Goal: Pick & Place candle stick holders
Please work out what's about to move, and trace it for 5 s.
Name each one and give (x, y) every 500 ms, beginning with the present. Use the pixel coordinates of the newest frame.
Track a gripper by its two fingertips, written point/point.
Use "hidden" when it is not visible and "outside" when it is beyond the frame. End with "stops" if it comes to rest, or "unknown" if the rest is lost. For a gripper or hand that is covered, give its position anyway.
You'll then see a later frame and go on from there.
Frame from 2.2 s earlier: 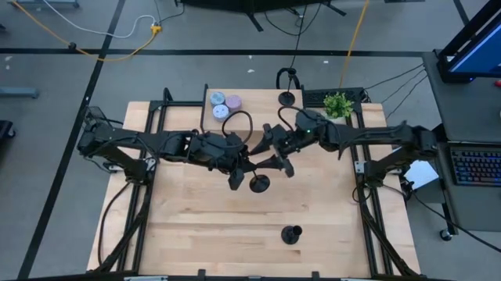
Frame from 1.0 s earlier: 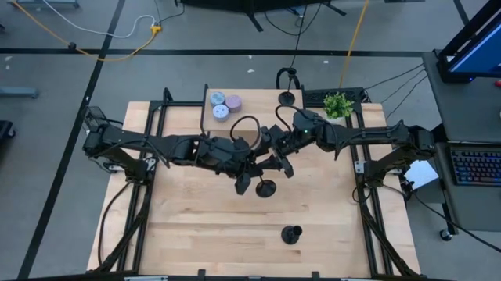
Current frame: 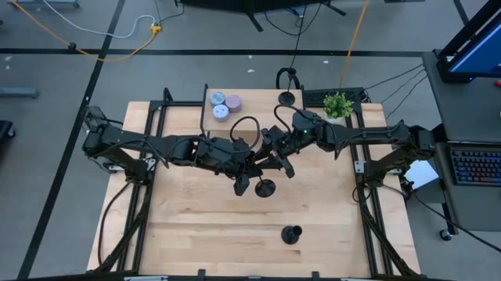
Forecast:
black candlestick holder: (261, 176) (261, 174) (261, 173) (261, 173) (261, 175) (261, 177) (259, 180) (256, 183) stops
robot's right gripper: (253, 167)/(250, 161) (253, 166)/(250, 160) (252, 165)/(251, 161) (252, 164)/(251, 163) (253, 169)/(251, 167) (253, 169)/(251, 167) (253, 172)/(252, 169) (250, 175)/(248, 173) (249, 174)/(249, 174) (249, 175)/(249, 175) (250, 176)/(246, 170)

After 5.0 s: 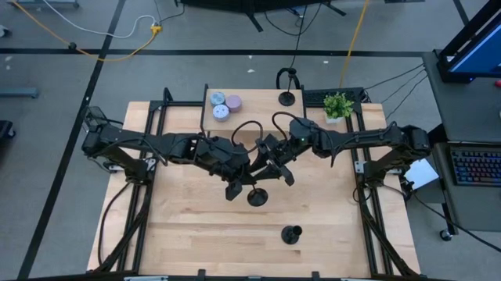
black candlestick holder: (255, 183) (255, 183) (254, 182) (254, 181) (254, 177) (252, 166) (267, 130) (279, 114) (288, 102) stops
robot's left gripper: (258, 178)/(258, 179) (258, 179)/(258, 179) (259, 178)/(259, 178) (259, 177)/(259, 179) (252, 172)/(253, 179) (231, 155)/(234, 163) (223, 157)/(227, 165) stops
robot's right gripper: (250, 176)/(246, 170) (249, 170)/(245, 164) (247, 169)/(246, 168) (247, 169)/(246, 168) (246, 167)/(245, 166) (246, 154)/(245, 153) (262, 118)/(262, 116) (282, 94)/(283, 93) (287, 90)/(288, 89) stops

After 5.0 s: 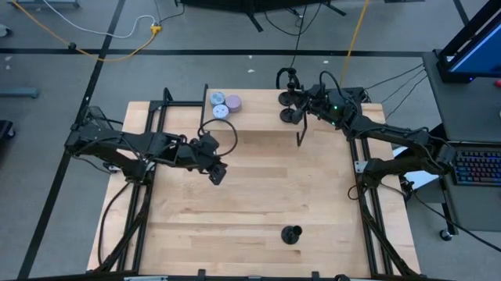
robot's left gripper: (222, 158)/(228, 164) (224, 158)/(230, 164) (226, 157)/(232, 163) (226, 159)/(232, 165) (229, 161)/(234, 168) (239, 172)/(242, 179) (224, 173)/(225, 181) (197, 169)/(196, 177) (191, 164)/(190, 171) stops
robot's right gripper: (288, 92)/(290, 90) (287, 94)/(290, 90) (296, 89)/(301, 83) (315, 124)/(311, 114) (345, 162)/(336, 154) (324, 183)/(316, 174) (287, 197)/(284, 188) (279, 211)/(280, 204) (297, 229)/(302, 224) (299, 227)/(305, 222) (295, 231)/(300, 227)

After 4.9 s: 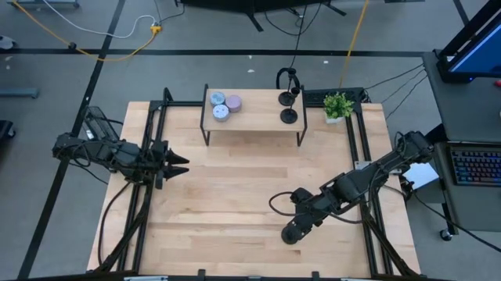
black candlestick holder: (292, 234) (285, 231) (278, 228) (251, 203) (249, 134) (276, 91) (274, 96) (273, 102) (272, 106) stops
robot's left gripper: (191, 162)/(190, 170) (191, 162)/(190, 170) (190, 163)/(190, 170) (190, 165)/(190, 172) (191, 161)/(191, 168) (194, 146)/(197, 153) (199, 150)/(202, 156) (205, 144)/(208, 150) (233, 121)/(238, 130) (269, 112)/(272, 122) (272, 104)/(276, 113)
robot's right gripper: (296, 231)/(301, 227) (297, 230)/(302, 226) (297, 226)/(298, 226) (262, 202)/(263, 201) (269, 125)/(269, 125) (291, 89)/(291, 88) (288, 95)/(288, 94) (282, 99)/(282, 98) (279, 103)/(279, 103) (277, 106)/(277, 106) (274, 109)/(274, 109)

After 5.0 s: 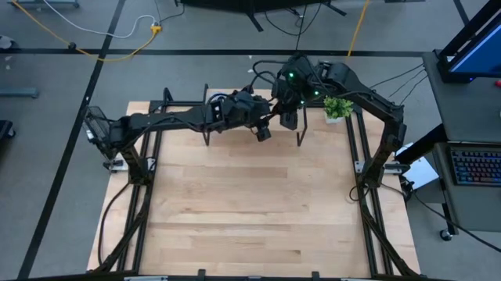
black candlestick holder: (271, 108) (271, 107) (270, 105) (265, 98) (273, 98) stops
robot's left gripper: (272, 104)/(276, 113) (273, 109)/(273, 109) (273, 108)/(273, 109) (272, 93)/(272, 93) (278, 89)/(278, 89) (280, 85)/(281, 85) (280, 85)/(280, 86) (279, 85)/(279, 86) (280, 84)/(280, 85) (281, 87)/(282, 88) (280, 88)/(281, 90)
robot's right gripper: (274, 109)/(274, 109) (275, 110)/(275, 109) (274, 110)/(274, 106) (283, 96)/(285, 89) (307, 84)/(309, 78) (324, 88)/(326, 84) (319, 90)/(321, 86) stops

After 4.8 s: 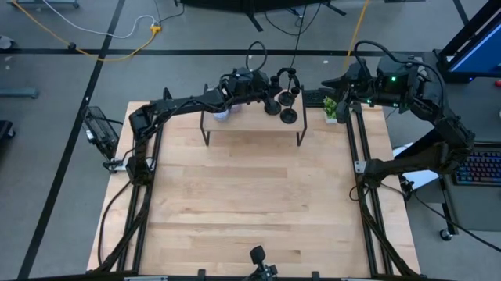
robot's left gripper: (281, 88)/(281, 89) (278, 88)/(281, 93) (265, 78)/(270, 87) (257, 77)/(263, 86) (217, 89)/(223, 98) (194, 97)/(199, 107) (188, 114)/(191, 123) (190, 126)/(191, 133) (196, 136)/(195, 144) (188, 135)/(189, 143) (193, 138)/(194, 145)
robot's right gripper: (319, 88)/(321, 83) (319, 88)/(321, 83) (319, 88)/(321, 83) (319, 88)/(322, 83) (317, 98)/(318, 93) (314, 100)/(316, 95) (321, 104)/(323, 100) (332, 109)/(334, 105) (329, 114)/(331, 111) (343, 115)/(345, 112) (336, 119)/(338, 116)

